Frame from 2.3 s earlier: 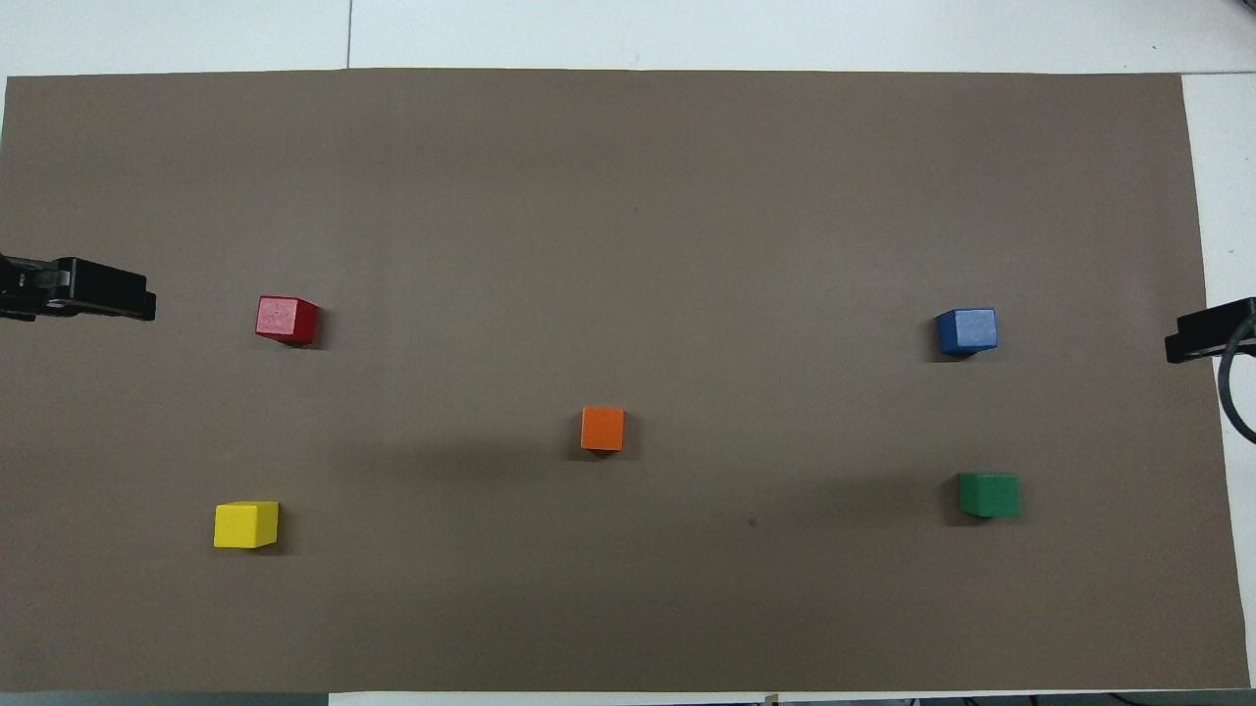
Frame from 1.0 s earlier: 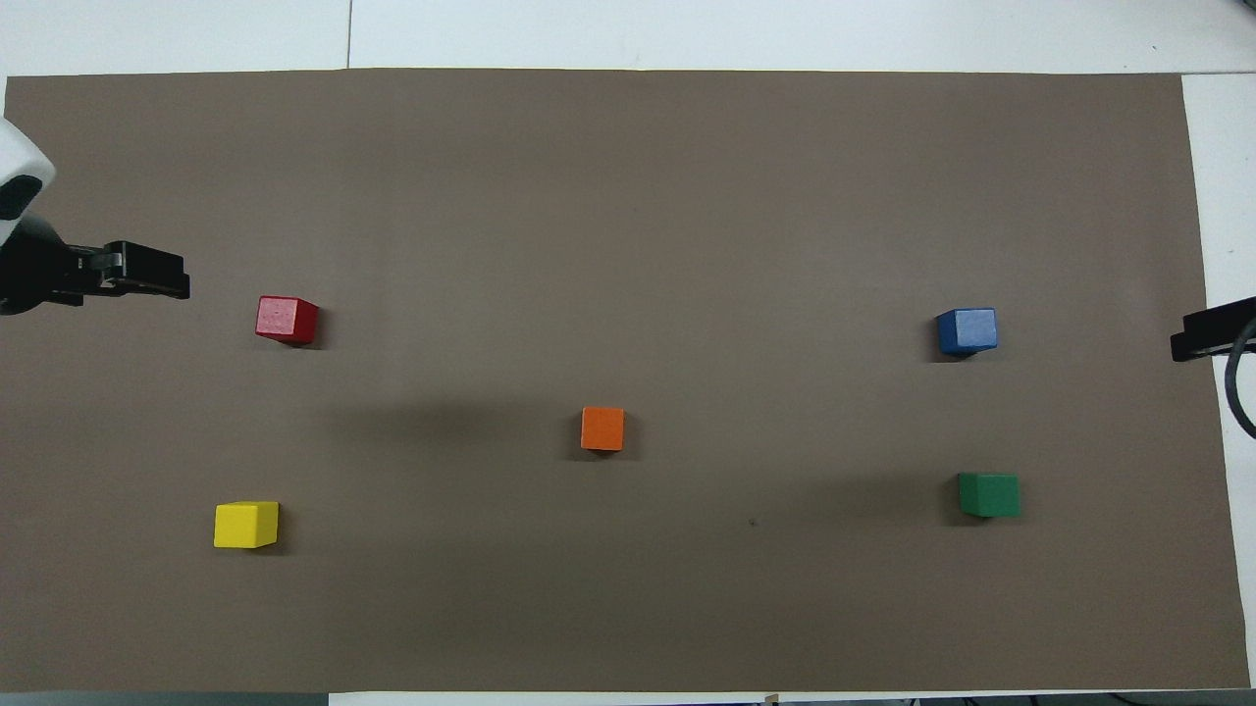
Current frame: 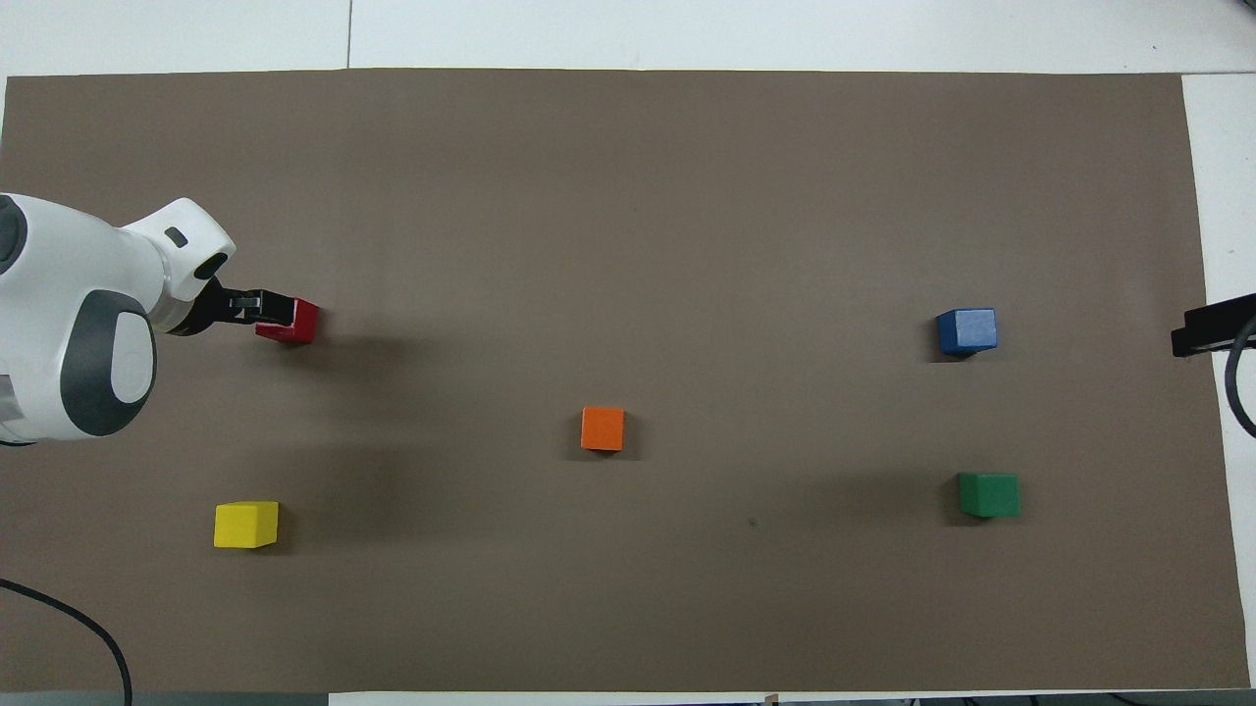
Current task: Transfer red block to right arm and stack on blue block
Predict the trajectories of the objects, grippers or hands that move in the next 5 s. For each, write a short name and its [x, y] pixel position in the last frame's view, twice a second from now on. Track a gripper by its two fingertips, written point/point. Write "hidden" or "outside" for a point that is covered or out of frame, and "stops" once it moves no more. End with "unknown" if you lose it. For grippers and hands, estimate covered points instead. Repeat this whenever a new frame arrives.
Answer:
red block: [286, 320] [286, 320] [290, 316] [349, 309] [508, 331] [641, 331] [712, 331] [781, 373] [801, 371] [818, 364] [827, 363]
robot's left gripper: [283, 313]/[209, 312] [318, 318]/[249, 316] [318, 325]/[279, 328] [364, 278]/[326, 307] [532, 307]/[499, 359] [681, 307]/[667, 373] [735, 292]/[748, 357] [797, 331]/[811, 395] [812, 330]/[827, 390] [831, 327]/[847, 384] [837, 327]/[854, 381]
robot's right gripper: outside/[1184, 343] outside/[1184, 343] outside/[1183, 343] outside/[1163, 342] [1157, 305]/[1099, 298] [1007, 301]/[1019, 290] [920, 336]/[976, 337] [878, 355]/[949, 359] [837, 370]/[904, 365] [812, 388]/[871, 373] [800, 383]/[858, 368]

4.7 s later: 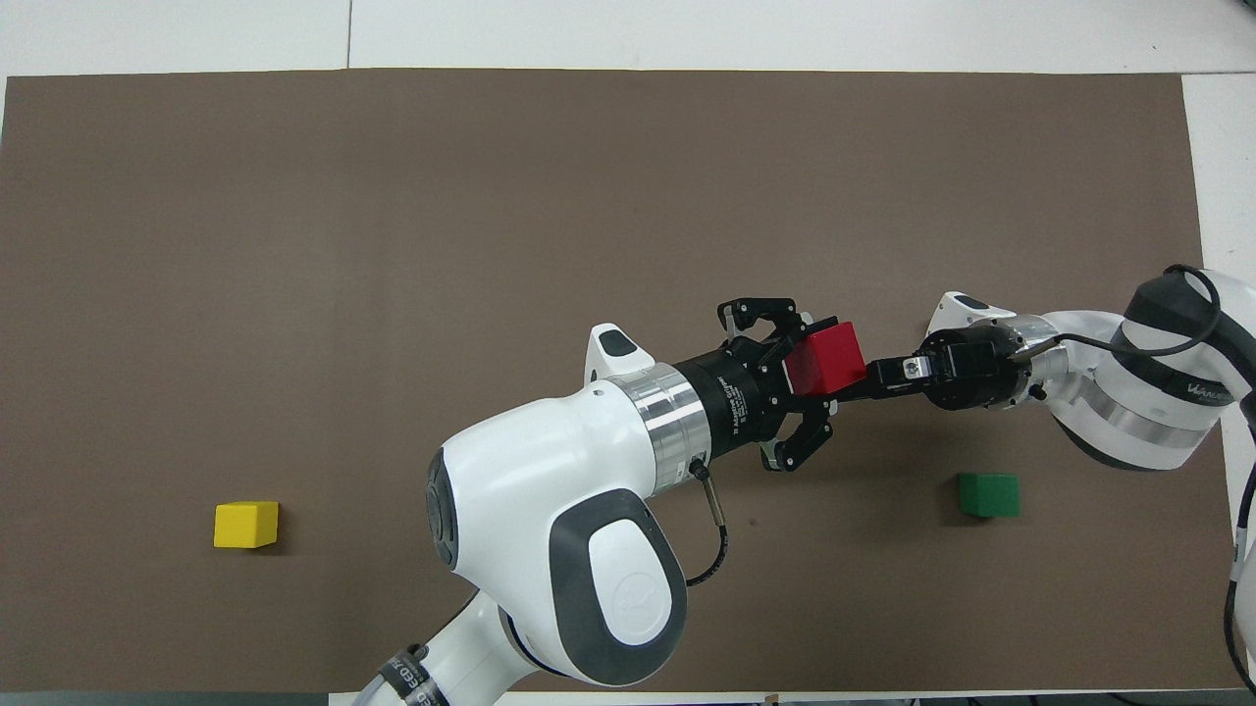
red block: [824, 361] [830, 365] [829, 364] [827, 363] [820, 361] [845, 331] [927, 298] [1006, 283] [1046, 271] [1003, 276] [999, 288]
robot's left gripper: [832, 320]/[850, 376] [838, 326]/[855, 381] [838, 324]/[857, 378] [837, 325]/[856, 379] [810, 313]/[842, 407] [647, 279]/[690, 361] [485, 155]/[532, 244] [353, 125]/[366, 220] [294, 174]/[251, 248] [259, 274]/[169, 304] [276, 335]/[176, 352]
robot's right gripper: [812, 388]/[871, 373] [789, 380]/[845, 364] [787, 376]/[820, 366] [786, 377]/[819, 366] [782, 375]/[812, 364] [799, 348]/[825, 331] [895, 313]/[901, 291] [987, 300]/[968, 285] [1050, 282]/[1010, 276] [1012, 282]/[968, 286] [1010, 295]/[967, 293]

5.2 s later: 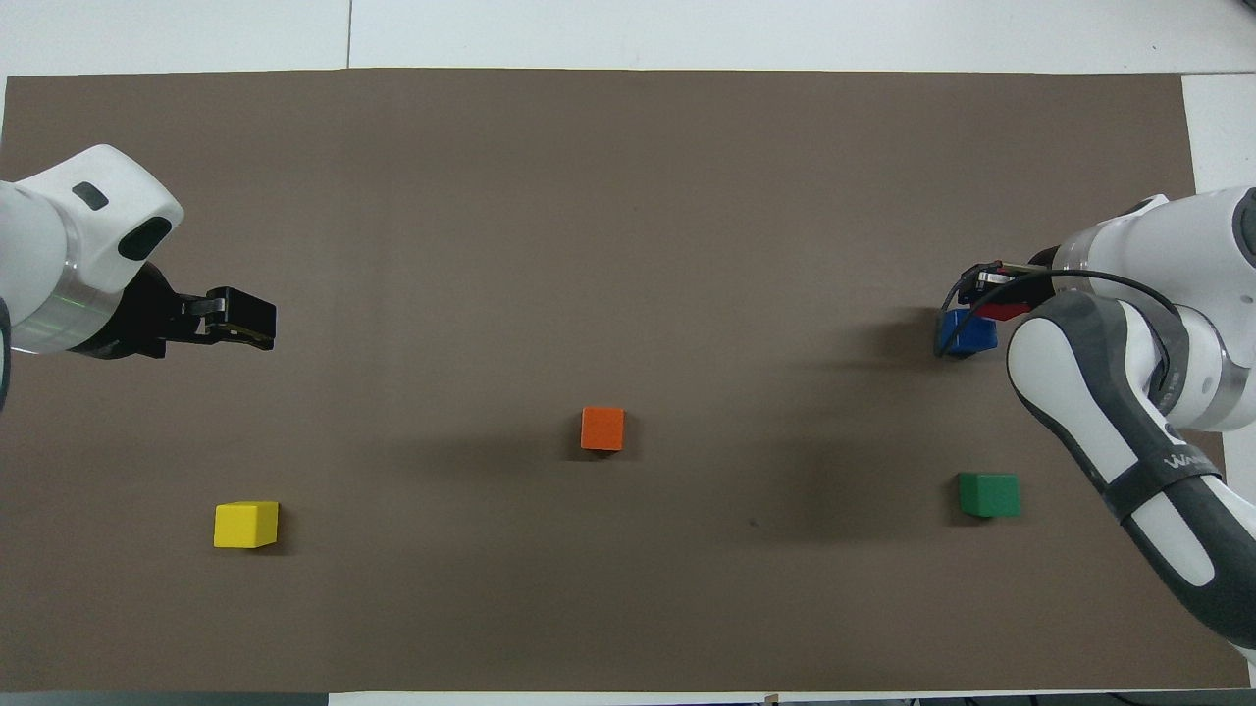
robot's left gripper: [265, 336]/[163, 345] [268, 341]/[168, 343] [240, 349]/[135, 354] [233, 348]/[127, 354] [217, 337]/[109, 344] [196, 330]/[89, 341] stops
robot's right gripper: [1009, 302]/[967, 294] [1005, 312]/[964, 302] [1003, 319]/[962, 309] stops

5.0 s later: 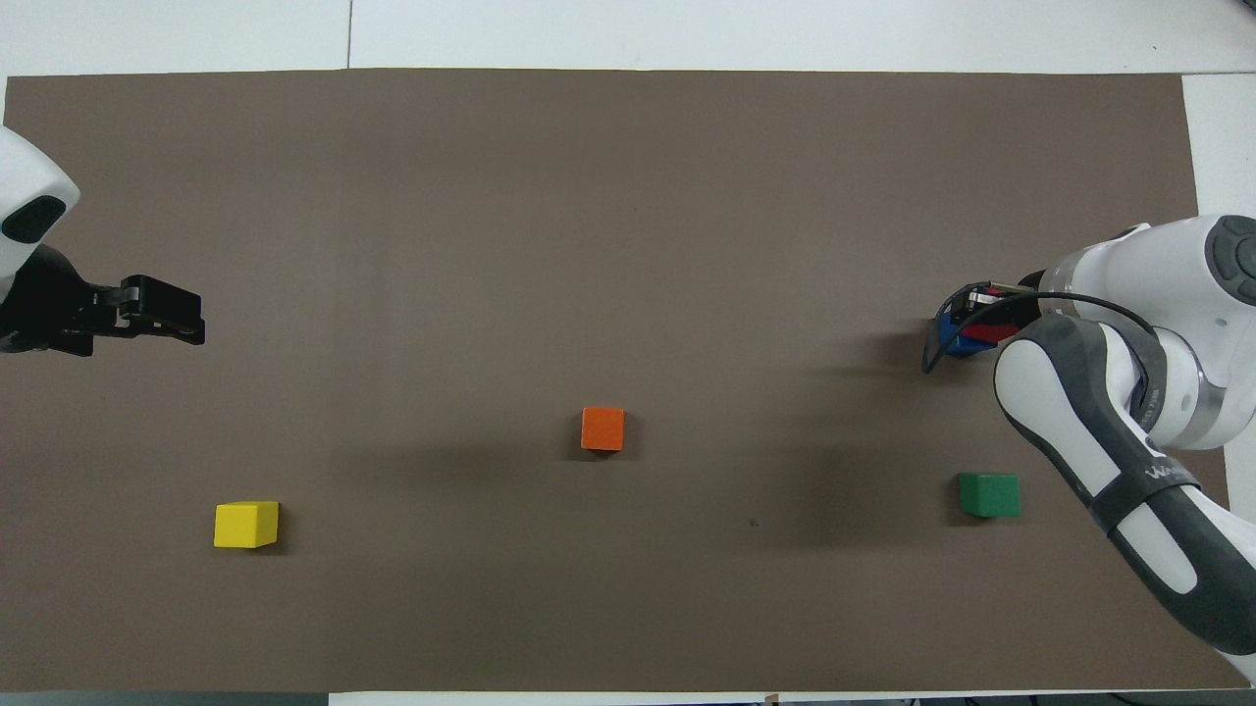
robot's right gripper: [999, 324]/[959, 315] [999, 324]/[958, 315] [999, 324]/[958, 315] [992, 324]/[950, 316] [993, 323]/[952, 317] [997, 324]/[956, 317] [1000, 324]/[958, 317] [1013, 336]/[946, 325] [1013, 335]/[944, 325] [1056, 306]/[977, 297] [1146, 323]/[1054, 312]

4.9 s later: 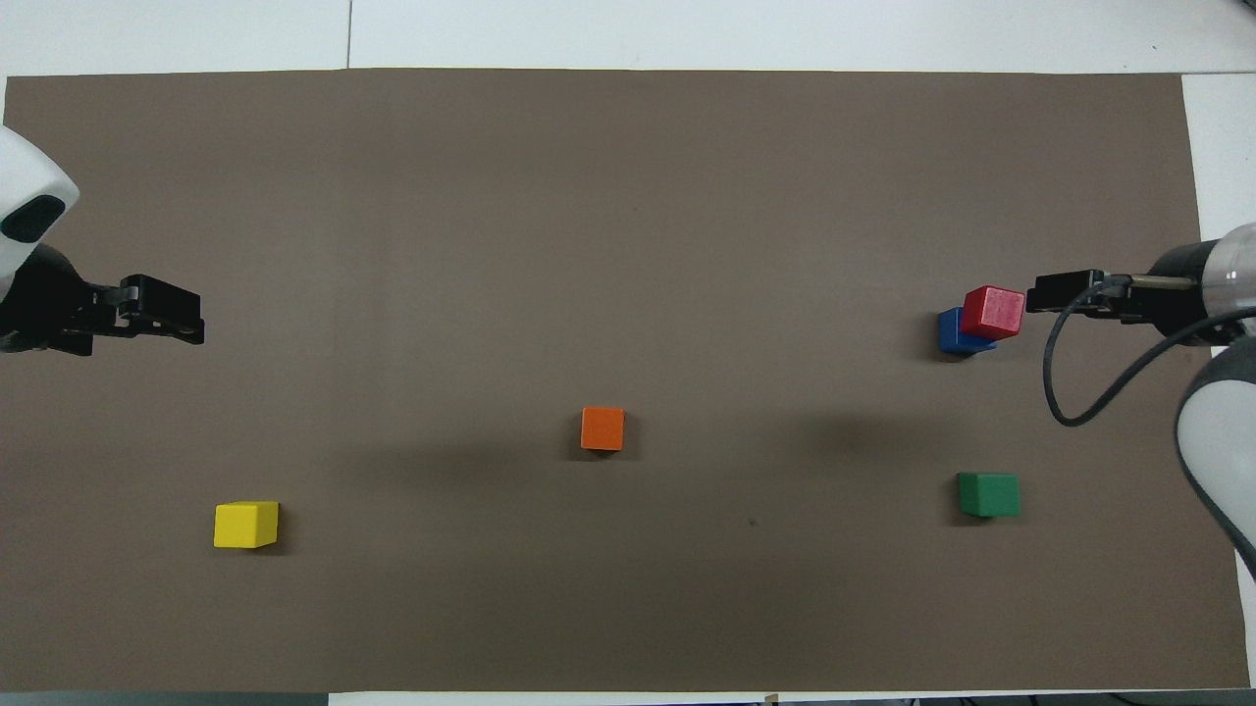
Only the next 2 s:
robot's right gripper: [1126, 312]/[1036, 301] [1239, 357]/[1132, 345] [1254, 347]/[1146, 334] outside/[1153, 334] outside/[1158, 335]

